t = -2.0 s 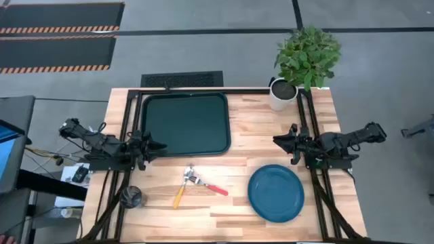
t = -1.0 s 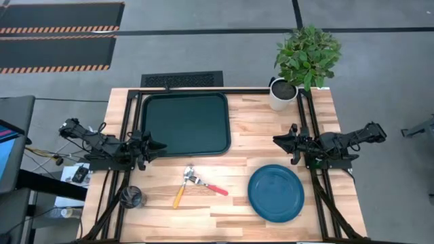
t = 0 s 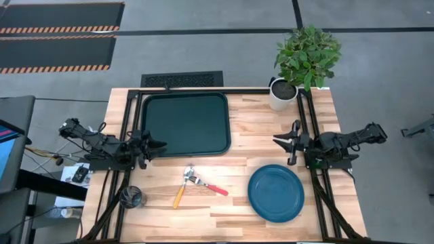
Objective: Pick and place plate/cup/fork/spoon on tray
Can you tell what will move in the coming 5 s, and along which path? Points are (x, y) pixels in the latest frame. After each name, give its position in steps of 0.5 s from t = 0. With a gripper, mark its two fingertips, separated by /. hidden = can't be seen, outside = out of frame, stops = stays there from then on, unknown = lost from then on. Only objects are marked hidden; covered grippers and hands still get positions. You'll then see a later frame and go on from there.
dark translucent cup: (133, 197) (133, 197) (133, 197) (133, 197) (133, 197) (133, 197) (133, 197) (132, 196) (132, 195) (150, 186) (174, 161)
robot's left gripper: (167, 145)/(167, 150) (164, 135)/(165, 138) (161, 134)/(159, 140) (148, 157)/(150, 164) (141, 170)/(141, 180) (135, 180)/(133, 190) (135, 179)/(133, 190) (130, 183)/(129, 189) (132, 189)/(132, 189) (147, 185)/(147, 185) (169, 156)/(169, 156)
robot's right gripper: (273, 140)/(273, 136) (273, 144)/(273, 139) (278, 134)/(277, 130) stops

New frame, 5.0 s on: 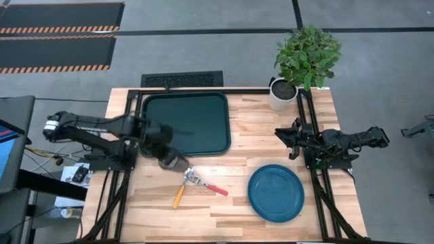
dark translucent cup: (174, 161) (192, 126) (203, 102) (203, 93) (207, 97) stops
robot's left gripper: (169, 156)/(169, 156) (187, 120)/(187, 120) (202, 93)/(202, 93) (200, 92)/(200, 92) (203, 93)/(203, 93) (204, 92)/(204, 93) (205, 88)/(209, 92) (204, 83)/(209, 89) (198, 93)/(202, 100) (183, 132)/(186, 142) (189, 165)/(189, 175)
robot's right gripper: (275, 132)/(275, 129) (274, 133)/(275, 130) (273, 135)/(274, 131) (273, 135)/(274, 131) (273, 135)/(274, 131) (273, 135)/(274, 131) (273, 135)/(274, 131) (273, 134)/(274, 131) (272, 140)/(272, 138) stops

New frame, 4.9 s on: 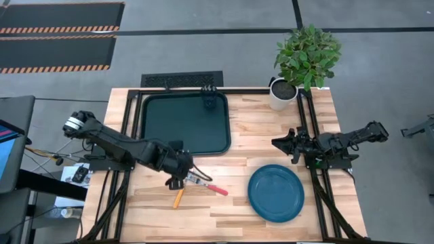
fork with red handle: (207, 186) (207, 186) (207, 186) (207, 188) (206, 191) (202, 188) (199, 184) (198, 180) (200, 174) (203, 167) (204, 166)
robot's left gripper: (188, 162)/(188, 172) (192, 173)/(191, 183) (195, 178)/(193, 187) (194, 174)/(194, 183) (194, 180)/(194, 180) (193, 184)/(193, 184) (184, 172)/(184, 172) (186, 162)/(186, 162) (187, 155)/(187, 155) stops
robot's right gripper: (272, 142)/(272, 140) (272, 142)/(272, 140) (271, 143)/(271, 141) (270, 144)/(270, 141) (270, 144)/(270, 141) (271, 143)/(271, 140) (265, 138)/(267, 135) (242, 159)/(244, 152) (219, 172)/(219, 163) (207, 178)/(208, 169) (208, 176)/(209, 169)

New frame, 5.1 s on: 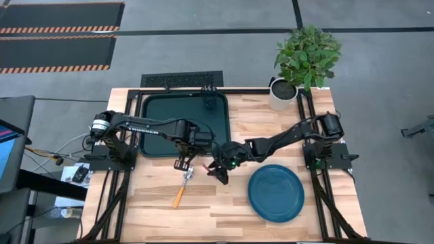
fork with red handle: (204, 166) (205, 164) (205, 162) (206, 161) (206, 161) (204, 156) (204, 153) (205, 152) (205, 150) (204, 148) (193, 140)
robot's left gripper: (189, 153)/(189, 153) (189, 151)/(189, 151) (190, 150)/(190, 150) (191, 151)/(191, 151) (196, 145)/(196, 150) (193, 116)/(198, 128) (190, 124)/(195, 133) (193, 126)/(196, 134) (194, 128)/(195, 130) (195, 129)/(195, 129) (184, 118)/(184, 118)
robot's right gripper: (207, 174)/(208, 167) (210, 173)/(212, 166) (210, 173)/(213, 166) (213, 170)/(214, 167) (211, 168)/(211, 168) (211, 166)/(211, 166) (208, 164)/(208, 164) (208, 162)/(208, 162) (207, 161)/(207, 161) (207, 163)/(207, 161) (209, 166)/(208, 160)

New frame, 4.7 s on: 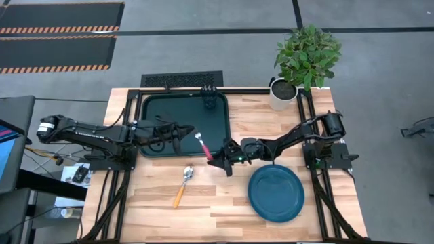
fork with red handle: (204, 147) (186, 135) (174, 132) (170, 131) (168, 129) (167, 128) (166, 128) stops
robot's left gripper: (194, 127)/(194, 127) (177, 113)/(177, 113) (172, 111)/(172, 111) (171, 110)/(171, 110) (170, 109)/(170, 109) (169, 110)/(169, 110) (170, 109)/(170, 109) (168, 109)/(168, 109) stops
robot's right gripper: (207, 163)/(207, 159) (211, 170)/(210, 165) (215, 178)/(213, 174) stops

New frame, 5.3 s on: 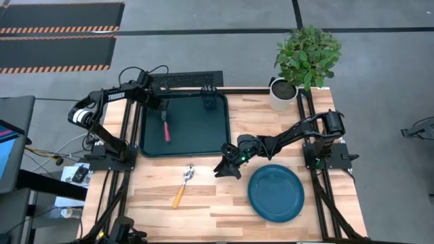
fork with red handle: (165, 126) (160, 128) (160, 128) (160, 128) (160, 128) (160, 128) (164, 128) (172, 127) (173, 127) (175, 127) (171, 128)
robot's left gripper: (165, 108)/(165, 108) (165, 108)/(165, 108) (161, 105)/(162, 106) (163, 107)/(164, 107) (163, 111)/(163, 111) (163, 111)/(163, 111) (164, 111)/(164, 111) (169, 110)/(169, 110) (171, 103)/(175, 104) (171, 109)/(177, 112) (173, 114)/(174, 114)

